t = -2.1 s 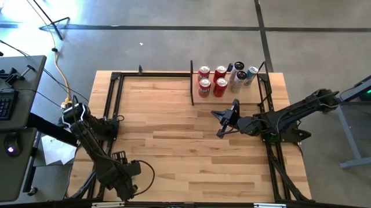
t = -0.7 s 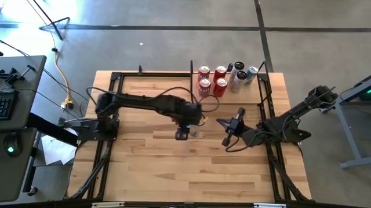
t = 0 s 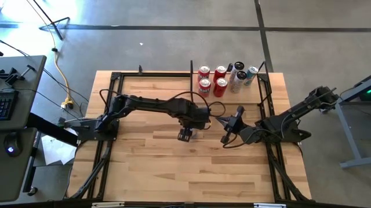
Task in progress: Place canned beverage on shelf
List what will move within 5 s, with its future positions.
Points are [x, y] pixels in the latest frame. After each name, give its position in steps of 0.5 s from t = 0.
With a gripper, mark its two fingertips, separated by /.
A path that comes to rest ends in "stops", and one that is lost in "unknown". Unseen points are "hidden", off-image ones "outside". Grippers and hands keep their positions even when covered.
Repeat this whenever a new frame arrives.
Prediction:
robot's left gripper: [191, 122]/[189, 131] [191, 124]/[188, 134] [191, 123]/[188, 134] [191, 116]/[189, 129] [183, 123]/[181, 135] [178, 122]/[177, 135] stops
robot's right gripper: [216, 117]/[216, 117] [216, 118]/[216, 118] [216, 118]/[216, 118] [217, 118]/[217, 118] [214, 122]/[214, 122] [198, 133]/[201, 123] [193, 134]/[194, 123] stops

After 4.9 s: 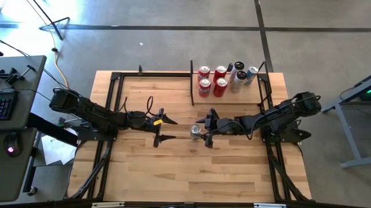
slim silver and blue can: [195, 132] [207, 126] [219, 119] [237, 106] [257, 92] [254, 89] [251, 87] [249, 85] [250, 88] stops
robot's left gripper: [178, 125]/[176, 137] [178, 125]/[176, 137] [178, 125]/[176, 137] [178, 125]/[176, 137] [178, 125]/[176, 137] [178, 128]/[175, 141] [178, 126]/[176, 139] [181, 120]/[180, 134] [183, 114]/[182, 127] stops
robot's right gripper: [194, 133]/[196, 122] [193, 133]/[194, 124] [211, 123]/[212, 114] [242, 99]/[246, 91] [254, 92]/[260, 85] [252, 93]/[257, 86] [253, 92]/[258, 85] [247, 82]/[254, 78] [251, 84]/[258, 82] [248, 86]/[257, 84] [250, 80]/[260, 76]

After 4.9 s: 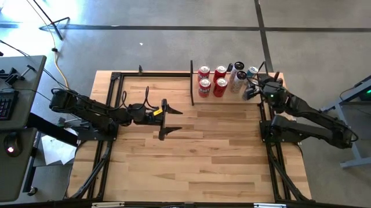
slim silver and blue can: [250, 88] [249, 94] [248, 96] [250, 90] [251, 87] stops
robot's left gripper: [183, 114]/[182, 128] [183, 114]/[182, 128] [183, 114]/[182, 128] [183, 115]/[182, 128] [183, 115]/[182, 128] [183, 115]/[182, 128] [183, 114]/[181, 127] [177, 106]/[176, 118] [168, 104]/[168, 105] [158, 103]/[158, 103] [152, 103]/[152, 103]
robot's right gripper: [249, 81]/[260, 78] [248, 89]/[249, 89] [250, 94]/[250, 94] [255, 91]/[255, 91] [256, 88]/[256, 88] [256, 86]/[256, 86] [241, 87]/[241, 87] [230, 94]/[230, 94] [233, 92]/[233, 92] [231, 97]/[231, 97] [229, 102]/[229, 102]

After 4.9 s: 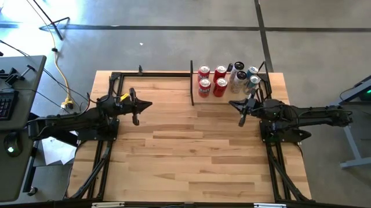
robot's left gripper: [152, 103]/[152, 103] [150, 103]/[150, 103] [149, 104]/[149, 104] [144, 102]/[144, 102] stops
robot's right gripper: [229, 102]/[229, 102] [227, 105]/[227, 105] [233, 107]/[233, 107] [235, 105]/[235, 105] [235, 102]/[235, 102] [236, 99]/[236, 99] stops

